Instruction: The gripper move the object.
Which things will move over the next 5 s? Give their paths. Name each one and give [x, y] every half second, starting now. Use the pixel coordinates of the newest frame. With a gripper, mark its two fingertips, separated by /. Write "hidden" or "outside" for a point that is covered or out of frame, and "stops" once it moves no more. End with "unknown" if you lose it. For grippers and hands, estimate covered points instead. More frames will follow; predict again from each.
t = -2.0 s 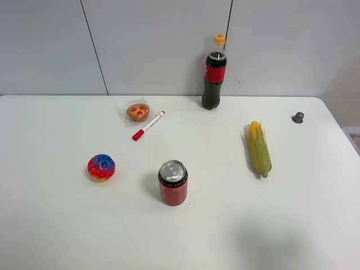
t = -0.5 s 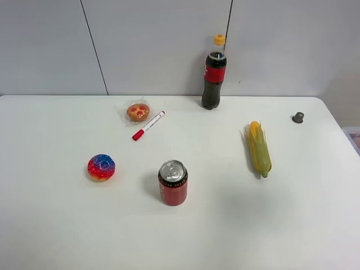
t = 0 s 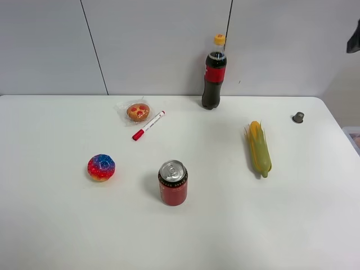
small dark coffee capsule: [298, 118] [298, 118] [298, 118] [298, 118] [298, 118] [298, 118] [298, 118] [298, 117] [296, 117] [302, 110] [309, 101]
black robot gripper: [348, 52]/[349, 42] [315, 90]/[312, 75] [300, 100]/[299, 86] [306, 105]/[306, 91] [295, 110]/[296, 98] [286, 115]/[287, 103] [282, 118]/[282, 105] [282, 117]/[282, 106] [279, 112]/[280, 107] [285, 103]/[286, 99] [292, 92]/[293, 88]

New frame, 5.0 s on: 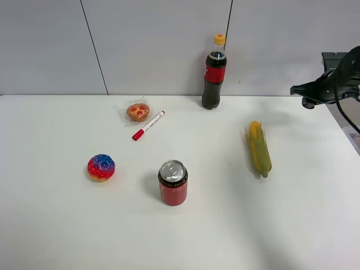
small dark coffee capsule: [308, 103] [290, 84] [232, 76] [192, 96] [194, 128] [201, 144] [201, 146] [198, 150] [197, 151] stops
black robot gripper: [291, 93]/[292, 89] [277, 81]/[276, 76] [226, 82]/[223, 76] [188, 107]/[184, 101] [189, 140]/[185, 135] [197, 156]/[193, 151] [197, 156]/[193, 151] [196, 159]/[192, 154] [195, 160]/[191, 155] [195, 160]/[190, 153] [198, 156]/[189, 142]

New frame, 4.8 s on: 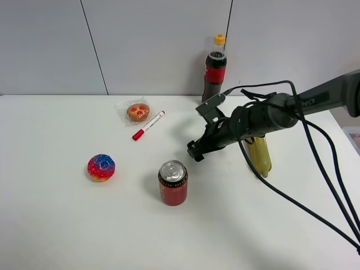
black robot gripper: [198, 161]/[189, 147] [199, 149]/[188, 134] [214, 143]/[197, 138] outside outside outside outside outside outside outside outside

